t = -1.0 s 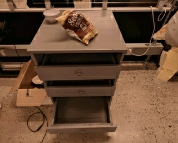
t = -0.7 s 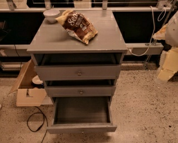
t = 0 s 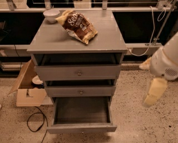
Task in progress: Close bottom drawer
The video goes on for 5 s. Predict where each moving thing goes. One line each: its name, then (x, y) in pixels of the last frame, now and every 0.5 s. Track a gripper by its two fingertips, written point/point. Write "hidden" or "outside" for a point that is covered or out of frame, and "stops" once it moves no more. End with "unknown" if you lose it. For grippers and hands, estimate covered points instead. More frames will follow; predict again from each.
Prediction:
robot gripper with yellow fingers: (140, 67)/(145, 106) (128, 86)/(133, 123) (128, 88)/(133, 124) (123, 97)/(129, 130) (113, 112)/(123, 139) (106, 122)/(118, 142) (105, 125)/(117, 142) (106, 131)/(113, 142) (106, 138)/(109, 142) (104, 138)/(106, 139) (103, 136)/(104, 137)

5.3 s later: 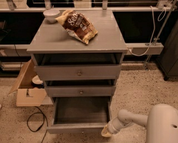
gray wooden drawer with knob: (82, 115) (82, 114) (82, 113) (82, 110) (82, 107) (82, 107) (82, 105) (82, 103) (82, 101) (82, 100) (82, 99)
robot gripper with yellow fingers: (102, 134)/(103, 136) (101, 132)/(102, 133) (100, 128)/(100, 130) (98, 123)/(99, 125) (97, 118)/(97, 120) (97, 118)/(98, 120) (98, 115)/(98, 117) (99, 112)/(99, 114) (99, 108)/(99, 110) (99, 106)/(98, 108) (98, 103)/(98, 105)

